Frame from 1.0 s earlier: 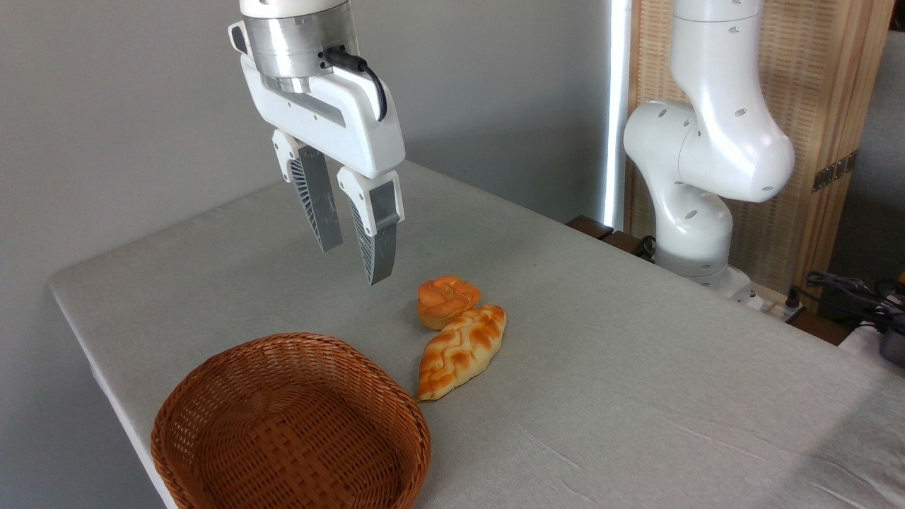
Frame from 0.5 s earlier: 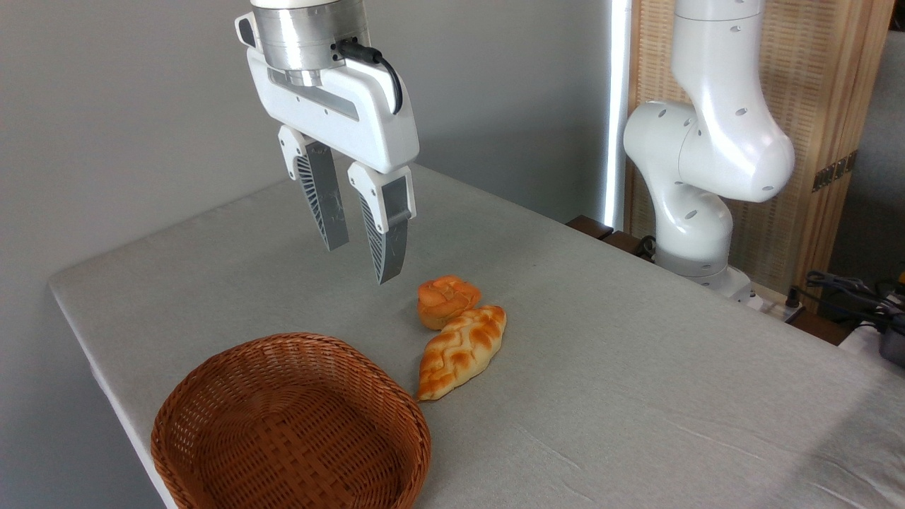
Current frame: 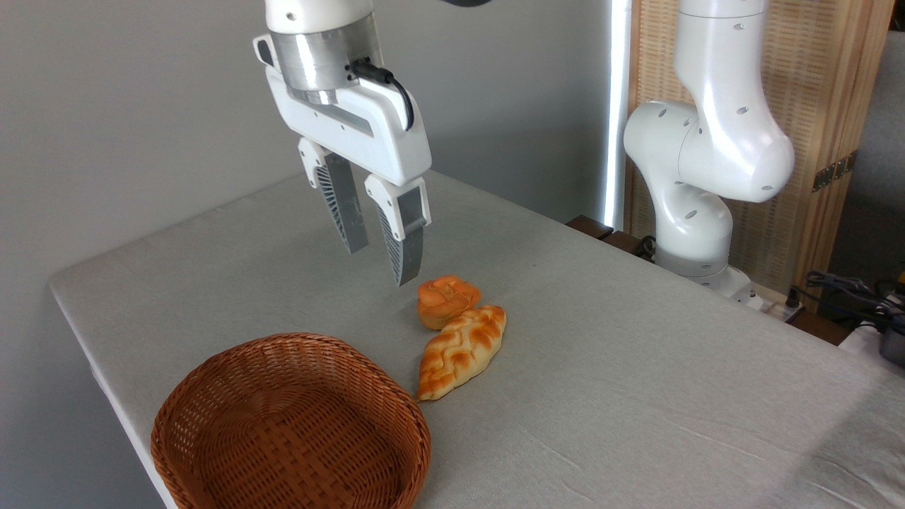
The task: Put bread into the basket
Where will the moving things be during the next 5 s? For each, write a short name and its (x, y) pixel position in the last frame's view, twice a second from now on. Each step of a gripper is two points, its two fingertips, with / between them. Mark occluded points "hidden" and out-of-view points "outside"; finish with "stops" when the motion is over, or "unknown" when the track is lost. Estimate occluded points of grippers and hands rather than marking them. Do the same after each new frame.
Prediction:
braided bread loaf: (462, 351) (462, 351) (462, 351) (462, 351) (462, 351) (461, 350) (457, 349) (452, 332) (447, 310) (335, 320) (253, 337)
white robot gripper with grey fingers: (356, 250)/(407, 283) (387, 276)/(440, 304) (419, 301)/(474, 325) (428, 324)/(488, 343) (433, 331)/(492, 352) (437, 338)/(494, 358) (438, 340)/(491, 364) (439, 322)/(483, 344) (440, 297)/(473, 318) (334, 308)/(362, 332) (255, 325)/(281, 353)

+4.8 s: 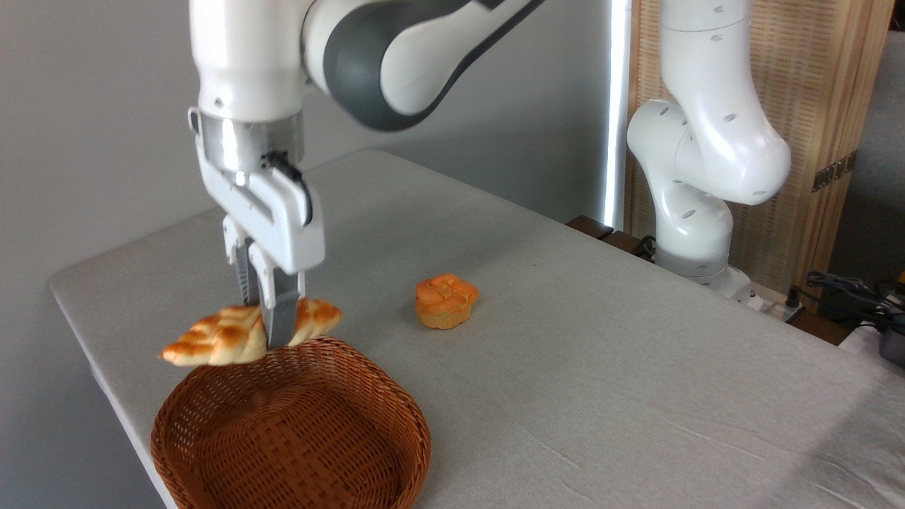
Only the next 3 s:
braided bread loaf: (252, 331) (255, 346) (259, 360) (270, 393) (277, 411) stops
white robot gripper with grey fingers: (254, 320)/(280, 346) (257, 334)/(283, 363) (259, 349)/(286, 379) (253, 353)/(283, 390) (267, 317)/(305, 354) (305, 268)/(353, 298) (329, 252)/(382, 280)

